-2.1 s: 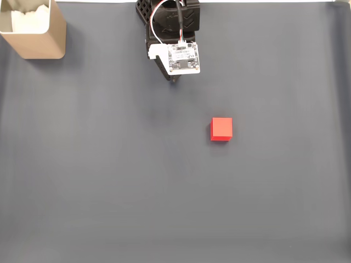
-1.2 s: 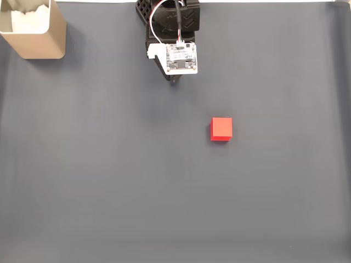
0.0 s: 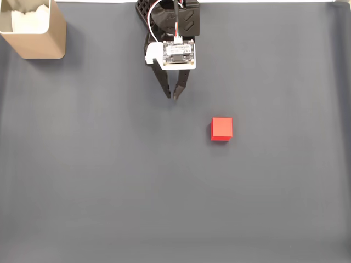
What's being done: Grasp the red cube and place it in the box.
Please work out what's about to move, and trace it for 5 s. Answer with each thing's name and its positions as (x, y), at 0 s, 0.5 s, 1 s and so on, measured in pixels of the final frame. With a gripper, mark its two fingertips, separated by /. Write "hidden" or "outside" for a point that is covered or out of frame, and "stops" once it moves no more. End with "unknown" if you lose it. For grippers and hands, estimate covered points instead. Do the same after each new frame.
black robot gripper: (169, 98)/(175, 100) (172, 98)/(179, 99) (189, 86)/(196, 87) (202, 87)/(213, 86) (209, 94)/(228, 91) (210, 103)/(237, 98) (205, 113)/(243, 105) (201, 122)/(249, 112) (202, 127)/(250, 116) (205, 132)/(252, 121) (210, 138)/(257, 127)

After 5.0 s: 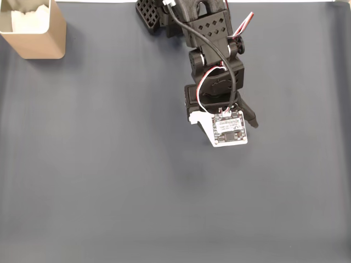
red cube: hidden hidden hidden hidden hidden hidden hidden hidden (121, 116) (83, 86) (45, 56)
black robot gripper: (210, 138)/(257, 127) (211, 136)/(257, 127) (211, 134)/(256, 128) (211, 131)/(249, 131) (211, 131)/(237, 133) (211, 130)/(232, 132) (197, 128)/(220, 130) (158, 123)/(183, 129) (108, 115)/(135, 125) (71, 84)/(96, 99) (35, 53)/(57, 72)

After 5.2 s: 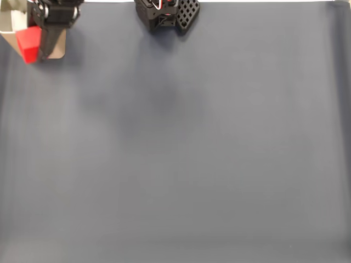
red cube: (30, 44) (12, 20) (2, 4) (12, 2) (10, 1) (28, 15) (38, 23) stops
black robot gripper: (20, 41)/(42, 61) (6, 15)/(20, 36) (0, 0)/(7, 13) (9, 0)/(18, 9) (9, 0)/(17, 8) (8, 0)/(19, 21) (8, 0)/(24, 33) (8, 0)/(29, 39) (10, 4)/(28, 39) (13, 16)/(22, 35) (25, 37)/(27, 44)

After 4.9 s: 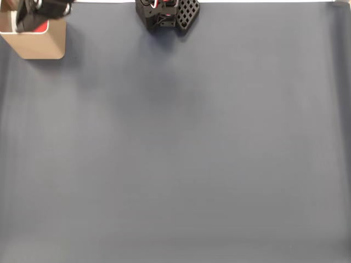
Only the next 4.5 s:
black robot gripper: (16, 25)/(18, 32) (58, 85)/(63, 91) (120, 115)/(126, 118) (167, 124)/(174, 125) (177, 115)/(184, 115) (175, 107)/(181, 108) (172, 98)/(178, 99) (170, 89)/(175, 91) (168, 81)/(173, 83) (167, 79)/(172, 81)

